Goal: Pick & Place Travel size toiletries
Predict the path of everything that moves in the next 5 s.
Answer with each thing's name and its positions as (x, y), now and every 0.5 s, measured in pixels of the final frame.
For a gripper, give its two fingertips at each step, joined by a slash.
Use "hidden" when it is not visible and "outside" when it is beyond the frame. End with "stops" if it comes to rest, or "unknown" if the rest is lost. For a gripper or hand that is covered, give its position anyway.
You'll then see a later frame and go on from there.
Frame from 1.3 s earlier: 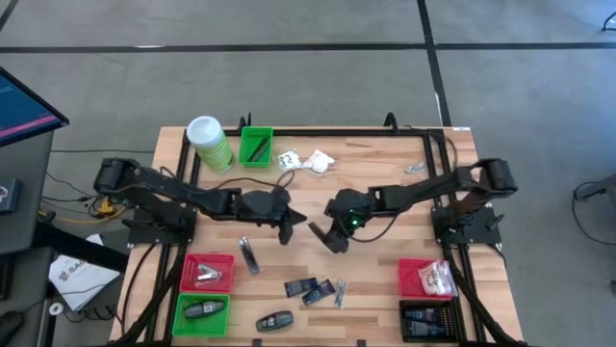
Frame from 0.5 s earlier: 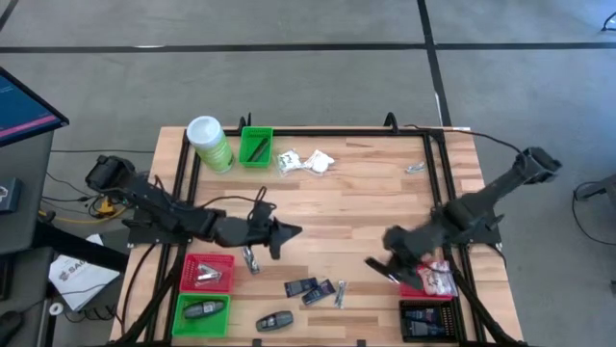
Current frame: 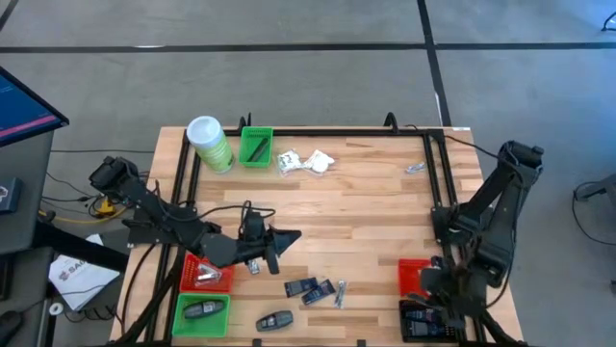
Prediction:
black comb in clear wrapper: (423, 302) (398, 279) (373, 257) (347, 234) (342, 228) (336, 221) (331, 215) (325, 209) (322, 206) (320, 203) (318, 201)
robot's left gripper: (302, 231)/(302, 231) (317, 246)/(317, 246) (318, 240)/(318, 240) (325, 226)/(326, 233) (326, 213)/(326, 223) (325, 216)/(325, 226) (320, 200)/(319, 210) stops
robot's right gripper: (430, 304)/(430, 304) (431, 310)/(431, 310) (385, 287)/(385, 287) (345, 238)/(345, 238) (316, 236)/(316, 236) (330, 220)/(330, 220) (329, 221)/(329, 221) (319, 211)/(319, 211) (317, 208)/(317, 208) stops

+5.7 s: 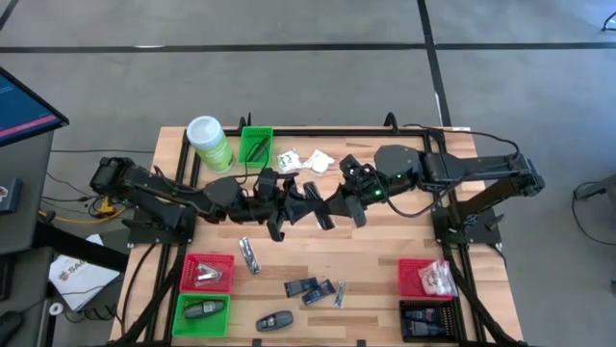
black comb in clear wrapper: (319, 205) (306, 207) (286, 205) (272, 199) (263, 171) (258, 150) stops
robot's left gripper: (323, 203)/(323, 204) (320, 210)/(320, 211) (291, 200)/(291, 200) (278, 193)/(278, 193) (270, 167)/(270, 167) (258, 143)/(258, 143) (258, 144)/(258, 144) (256, 136)/(256, 136) (258, 132)/(258, 132) (258, 142)/(258, 143) (256, 141)/(261, 145)
robot's right gripper: (316, 210)/(316, 209) (321, 213)/(320, 205) (330, 206)/(328, 196) (334, 214)/(335, 201) (341, 209)/(340, 190) (360, 182)/(358, 167) (372, 163)/(365, 150) (372, 144)/(365, 133) (369, 138)/(362, 128) (370, 130)/(364, 120) (372, 125)/(367, 115)

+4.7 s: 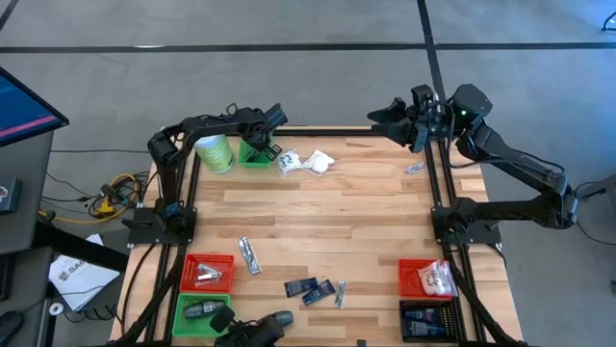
slim dark item in shiny wrapper: (249, 255) (249, 255) (249, 255) (249, 255) hidden hidden hidden (249, 255) (249, 255) (265, 247) (272, 243)
robot's left gripper: (258, 142)/(259, 143) (253, 133)/(261, 139) (265, 124)/(272, 131) (279, 142)/(286, 148) (292, 195)/(295, 201) (286, 230)/(287, 232) (246, 245)/(246, 245) (244, 250)/(244, 250) (245, 254)/(245, 254) (261, 248)/(261, 248) (272, 239)/(272, 239)
robot's right gripper: (371, 127)/(366, 117) (372, 125)/(367, 115) (372, 127)/(367, 117) (368, 127)/(364, 116) (346, 169)/(344, 163) (334, 205)/(334, 204) (319, 236)/(319, 236) (309, 228)/(309, 228) (311, 219)/(311, 219) (312, 220)/(312, 220) (315, 231)/(315, 231)

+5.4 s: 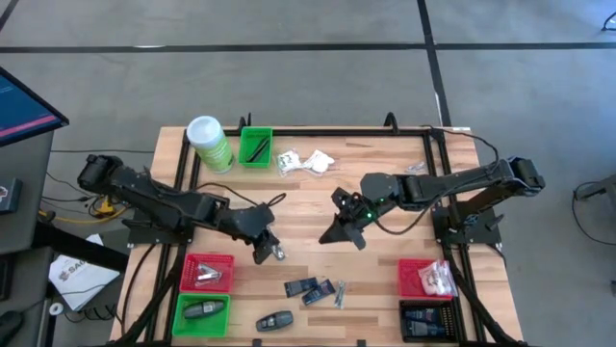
robot's left gripper: (279, 242)/(279, 242) (285, 261)/(285, 261) (309, 302)/(309, 302) outside outside (285, 342)/(285, 342) (276, 324)/(276, 324) (281, 302)/(281, 302) (271, 299)/(280, 311) stops
robot's right gripper: (319, 241)/(319, 241) (322, 252)/(322, 252) (342, 277)/(342, 277) (357, 295)/(357, 295) (362, 302)/(362, 302) (360, 300)/(360, 300) stops

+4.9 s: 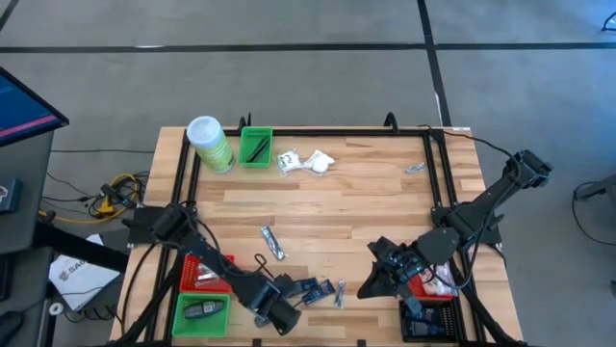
dark gray roll-on deodorant: (271, 316) (269, 313) (254, 303) (211, 305) hidden hidden hidden hidden hidden hidden hidden
robot's left gripper: (271, 297)/(284, 315) (273, 299)/(280, 309) (262, 290)/(268, 301) (232, 286)/(240, 298) (210, 296)/(216, 309) (205, 299)/(209, 312) (211, 302)/(214, 315) (212, 303)/(215, 318) (210, 302)/(215, 321) (208, 301)/(213, 320) (219, 308)/(219, 308)
robot's right gripper: (358, 296)/(358, 296) (358, 296)/(358, 296) (357, 296)/(357, 296) (355, 293)/(355, 293) (339, 264)/(339, 264) (333, 244)/(333, 244) stops

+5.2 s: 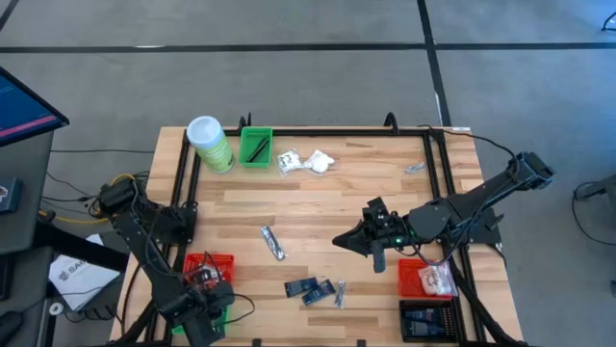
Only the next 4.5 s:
robot's left gripper: (220, 308)/(220, 308) (216, 314)/(216, 314) (231, 304)/(231, 304) (273, 299)/(273, 299) (294, 273)/(294, 273) (300, 267)/(300, 267) (297, 266)/(297, 266) (288, 271)/(288, 271) stops
robot's right gripper: (333, 242)/(333, 242) (333, 242)/(333, 242) (333, 242)/(333, 242) (344, 271)/(344, 271) (346, 276)/(346, 276) (330, 282)/(330, 282) (317, 293)/(317, 293) (312, 286)/(310, 277) stops

